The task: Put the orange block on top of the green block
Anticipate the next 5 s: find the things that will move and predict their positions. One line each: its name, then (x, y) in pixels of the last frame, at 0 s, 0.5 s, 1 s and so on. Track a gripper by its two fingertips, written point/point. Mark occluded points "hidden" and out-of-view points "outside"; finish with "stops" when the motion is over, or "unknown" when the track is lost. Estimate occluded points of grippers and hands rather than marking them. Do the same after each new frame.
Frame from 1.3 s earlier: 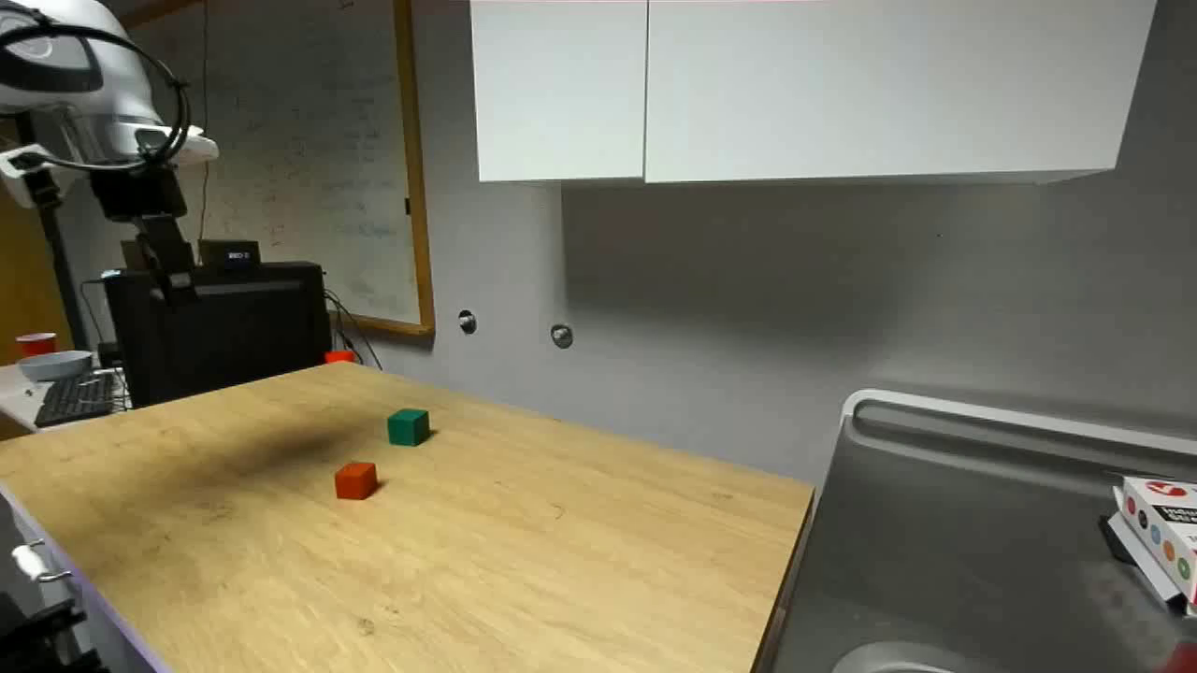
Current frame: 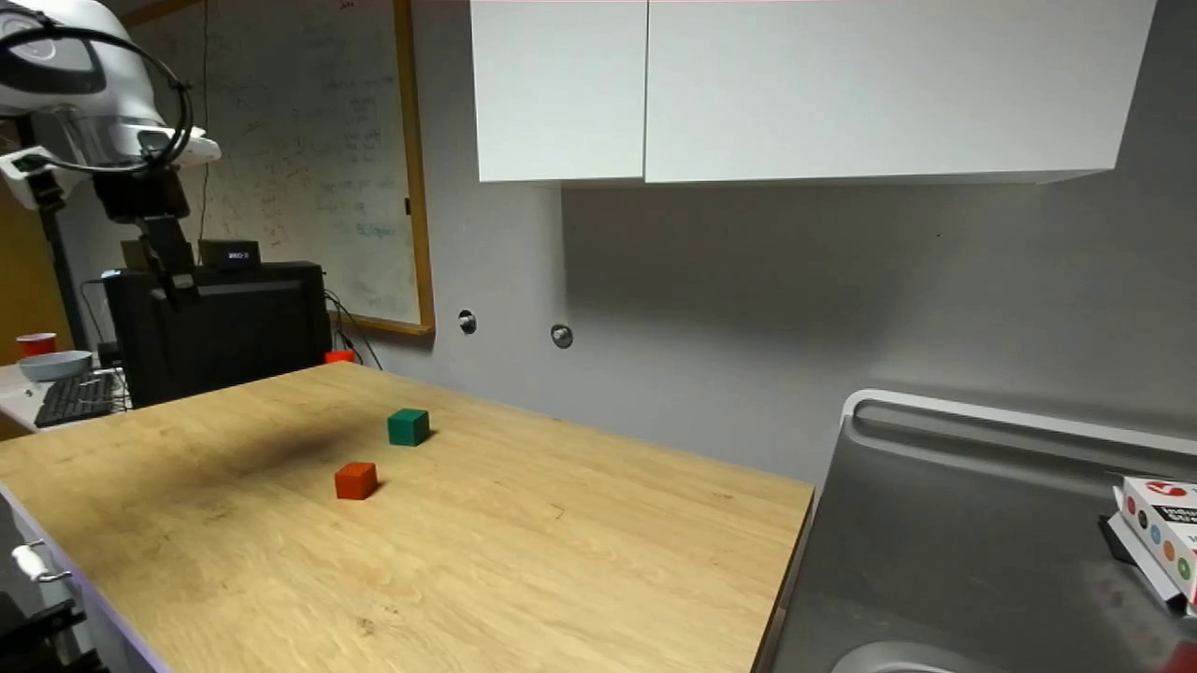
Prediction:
orange block: (355, 480) (355, 480) (355, 480) (355, 480) (355, 480) (355, 480) (355, 478) (364, 459) (375, 422) (382, 400) (389, 380)
gripper: (192, 306)/(184, 310) (233, 316)/(224, 314) (280, 358)/(276, 344) (308, 416)/(313, 392) (317, 469)/(327, 440) (338, 494)/(347, 465) (364, 503)/(369, 485) (379, 477)/(381, 465) (389, 438)/(389, 427) (400, 393)/(397, 385) (405, 391)/(401, 384)

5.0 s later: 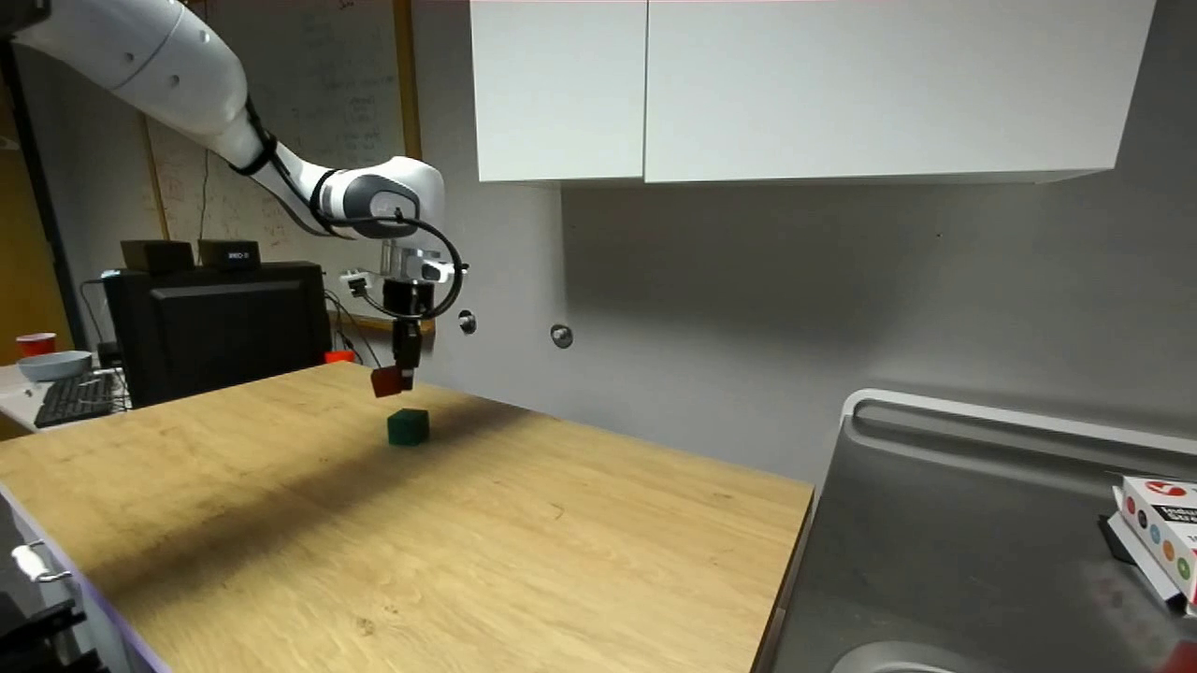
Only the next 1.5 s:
orange block: (389, 380) (398, 389) (408, 398) (413, 402)
gripper: (405, 391)/(401, 384) (412, 402)/(408, 395) (421, 406)/(416, 400) (427, 413)/(422, 407)

